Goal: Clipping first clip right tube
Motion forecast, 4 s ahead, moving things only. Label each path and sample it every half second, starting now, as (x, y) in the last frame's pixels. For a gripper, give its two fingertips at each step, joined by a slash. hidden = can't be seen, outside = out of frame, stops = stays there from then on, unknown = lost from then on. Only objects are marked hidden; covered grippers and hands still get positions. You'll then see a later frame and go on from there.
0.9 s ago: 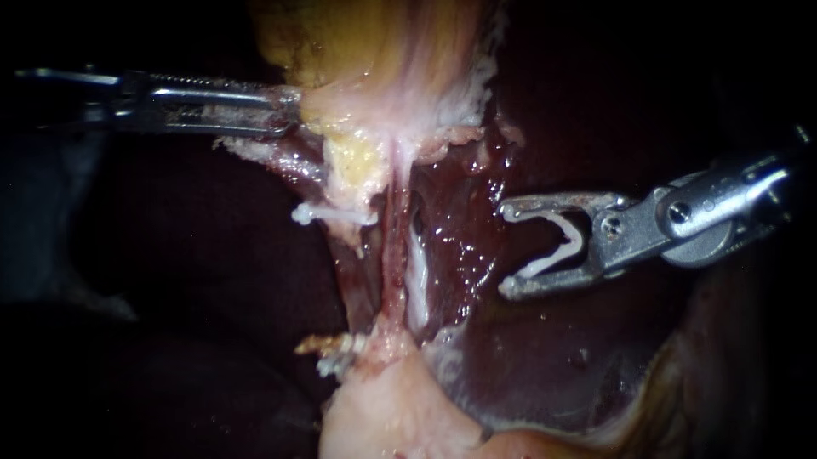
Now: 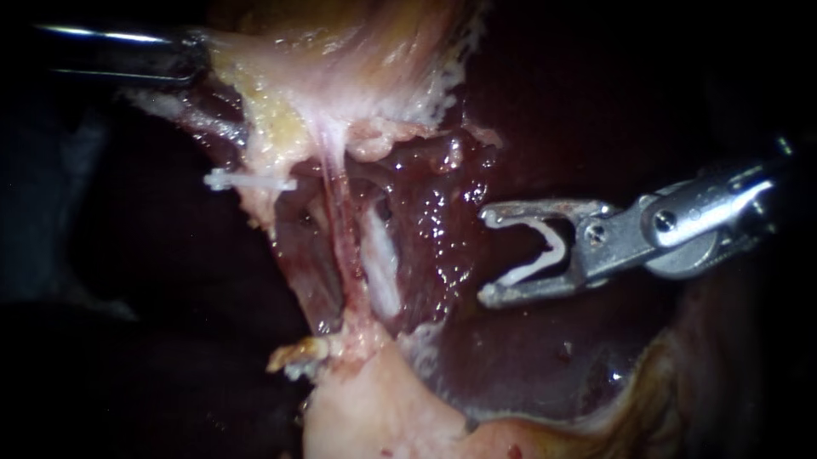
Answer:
white surgical clip: (532, 251) (475, 275) (421, 283) (373, 301) (355, 311) (342, 332) (330, 342) (324, 334) (325, 326)
thin reddish tube: (343, 231) (346, 231) (347, 231) (347, 231) (344, 234) (337, 243) stops
right gripper: (484, 213)/(481, 298) (429, 244)/(420, 323) (375, 255)/(373, 324) (328, 282)/(320, 347) (308, 290)/(301, 354) (293, 311)/(289, 375) (280, 328)/(279, 375) (275, 330)/(276, 349) (278, 323)/(278, 338)

